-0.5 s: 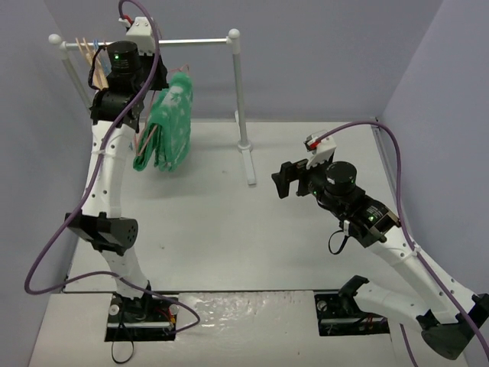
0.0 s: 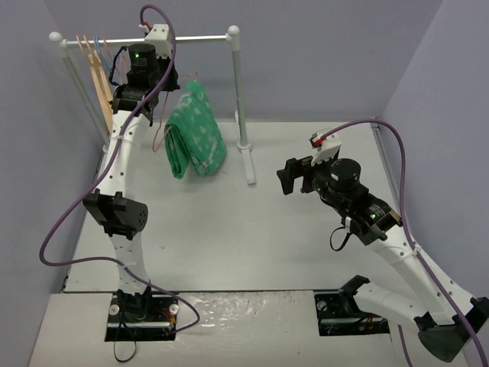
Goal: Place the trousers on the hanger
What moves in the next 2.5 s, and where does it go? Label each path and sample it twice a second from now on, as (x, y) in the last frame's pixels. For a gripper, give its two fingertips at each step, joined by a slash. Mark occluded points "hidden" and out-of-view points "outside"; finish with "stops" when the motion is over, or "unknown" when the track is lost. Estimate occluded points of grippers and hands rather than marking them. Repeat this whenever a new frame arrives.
green patterned trousers: (194, 131) (184, 115) (185, 123) (188, 129) stops
pink wire hanger: (173, 105) (168, 91) (171, 97) (173, 103) stops
robot's left gripper: (175, 73)/(175, 73) (172, 63)/(172, 63) (170, 57)/(170, 57) (174, 75)/(175, 75) (139, 64)/(169, 63) (85, 152)/(124, 149)
robot's right gripper: (277, 171)/(305, 161) (279, 171)/(306, 162) (279, 171)/(306, 161) (282, 171)/(308, 162) (291, 166)/(321, 157) (329, 136)/(367, 133)

